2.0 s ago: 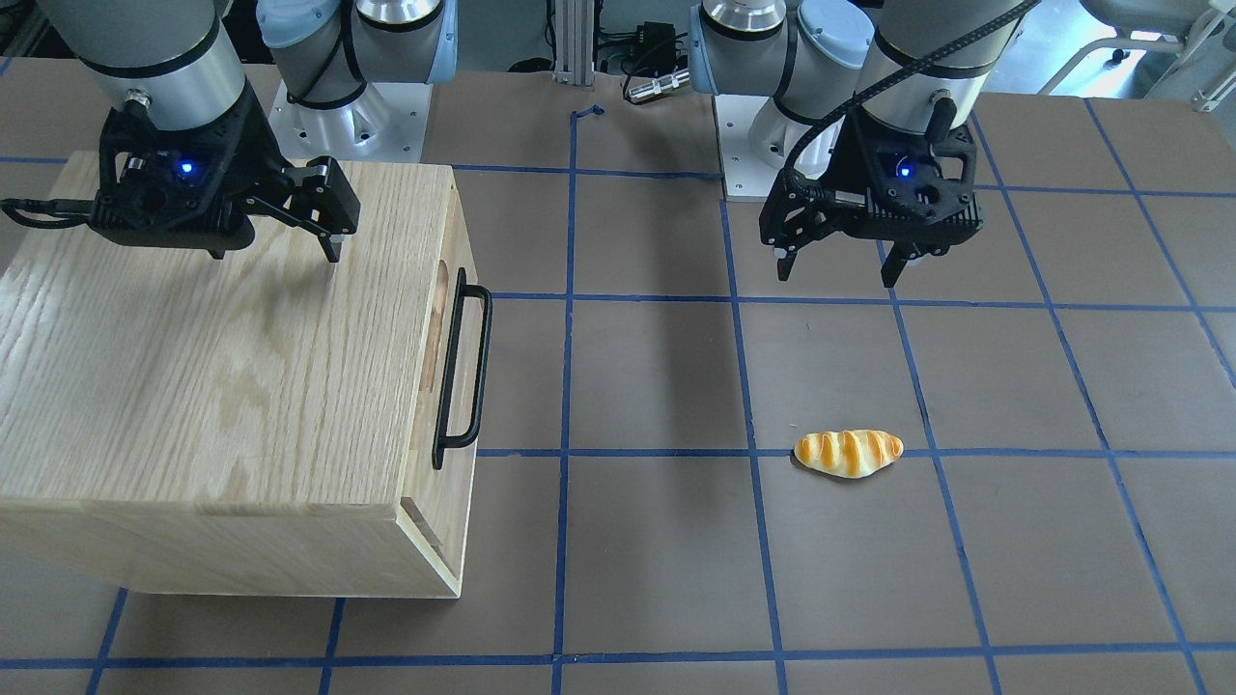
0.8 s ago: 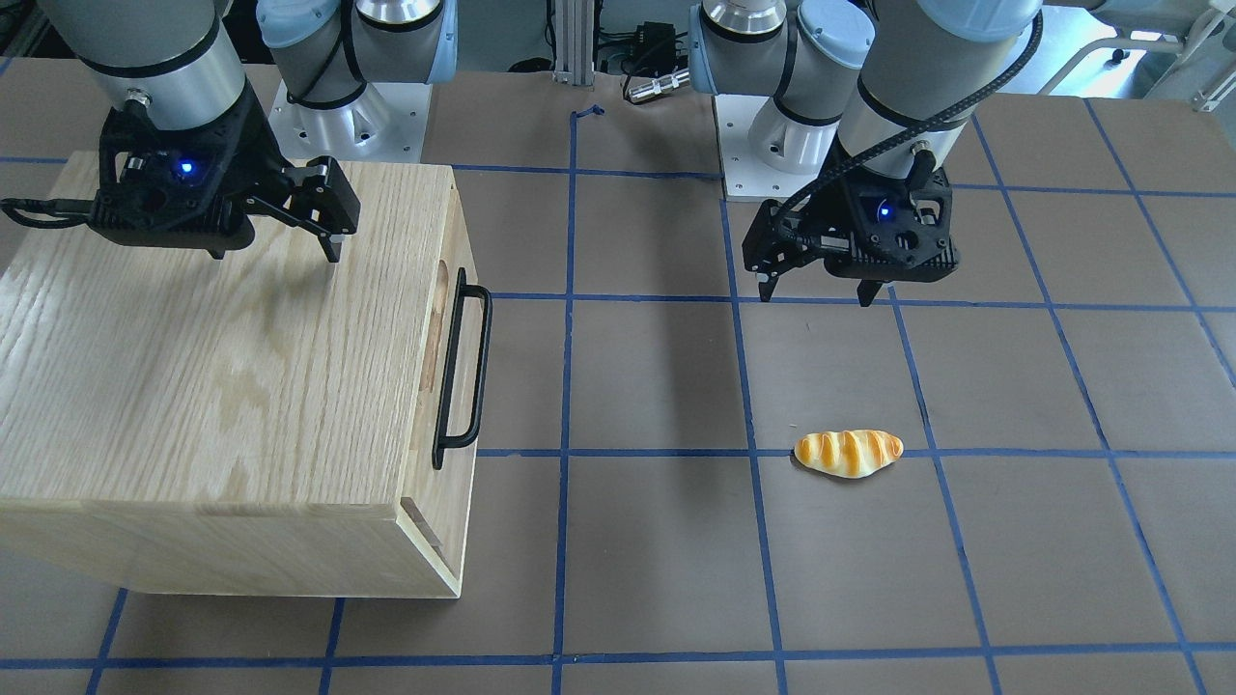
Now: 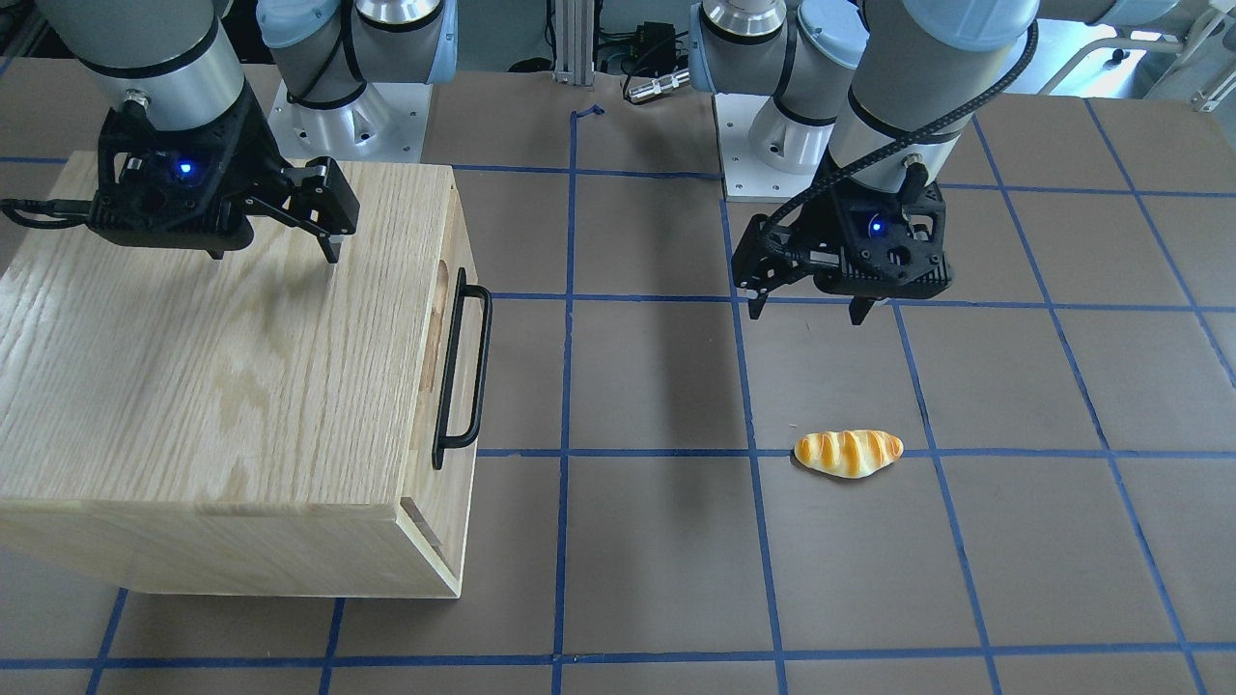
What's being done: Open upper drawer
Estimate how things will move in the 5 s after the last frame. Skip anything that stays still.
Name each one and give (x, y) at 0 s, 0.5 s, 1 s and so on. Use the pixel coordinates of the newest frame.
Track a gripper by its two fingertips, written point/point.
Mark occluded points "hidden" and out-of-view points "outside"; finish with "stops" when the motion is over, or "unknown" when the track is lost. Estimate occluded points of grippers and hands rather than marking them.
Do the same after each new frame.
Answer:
robot's left gripper: (841, 320)/(749, 315) (707, 366)/(618, 361) (591, 364)/(503, 361) (557, 366)/(470, 364) (551, 371)/(465, 369) (552, 375)/(467, 371) (555, 377)/(470, 370) (557, 379)/(473, 371) (568, 381)/(483, 372) (576, 380)/(492, 366) (592, 382)/(507, 368)

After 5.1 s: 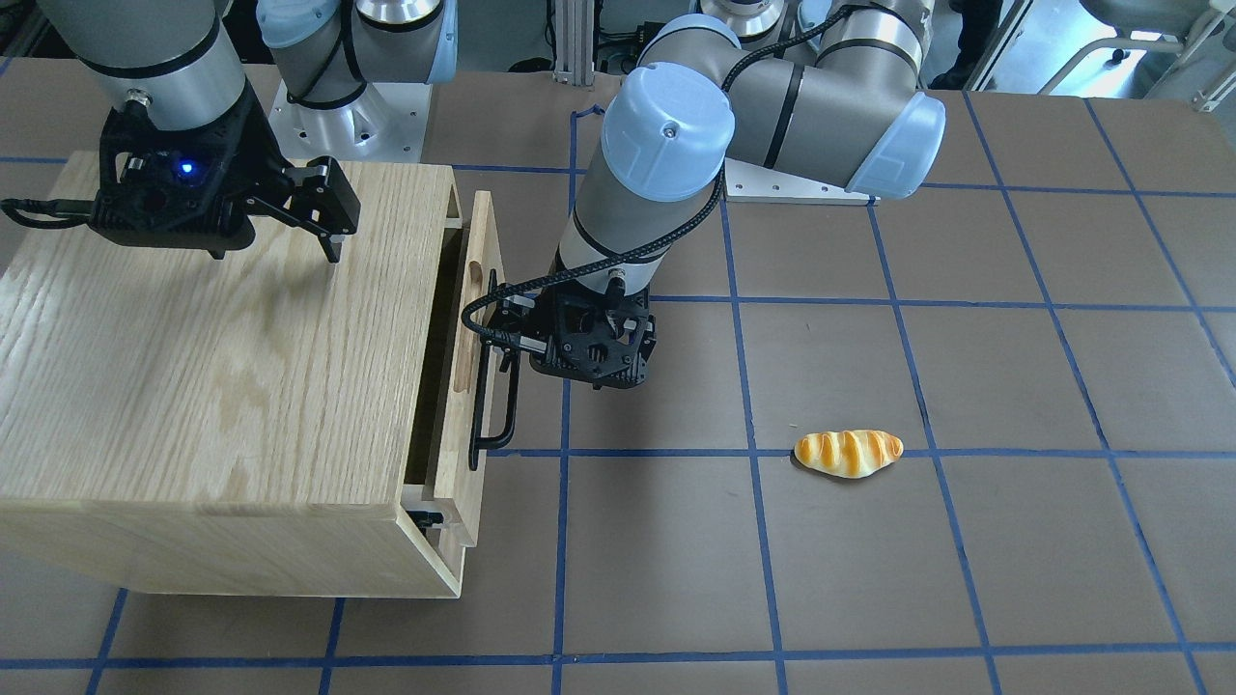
upper wooden drawer with black handle: (463, 365) (472, 366) (481, 366) (489, 367) (496, 367) (503, 367) (509, 367) stops
robot's left gripper: (594, 382)/(509, 368) (613, 384)/(529, 369) (633, 385)/(549, 369) (655, 385)/(571, 368) (672, 383)/(589, 365) (690, 382)/(607, 364) (703, 380)/(620, 363) (712, 374)/(629, 356) (740, 360)/(654, 342) (846, 279)/(752, 260) (897, 230)/(798, 218)

